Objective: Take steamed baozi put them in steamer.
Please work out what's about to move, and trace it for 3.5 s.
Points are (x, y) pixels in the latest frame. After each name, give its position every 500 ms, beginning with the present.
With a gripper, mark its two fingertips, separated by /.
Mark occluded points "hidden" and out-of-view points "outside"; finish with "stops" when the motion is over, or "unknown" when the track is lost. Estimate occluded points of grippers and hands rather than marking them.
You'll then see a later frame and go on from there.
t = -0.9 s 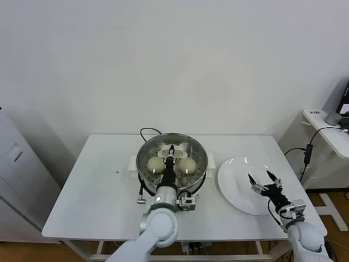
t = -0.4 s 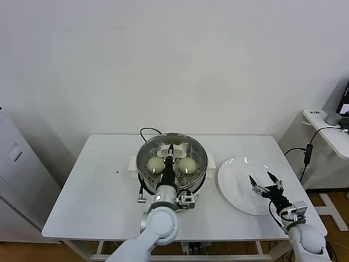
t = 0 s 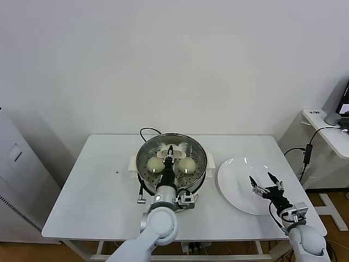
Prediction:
robot's left gripper: (170, 146)/(170, 147) (167, 146)/(169, 152) (155, 140)/(171, 155) (100, 136)/(123, 141) (87, 153)/(108, 153) (89, 161)/(108, 161) (90, 164)/(110, 164) (90, 164)/(109, 164)

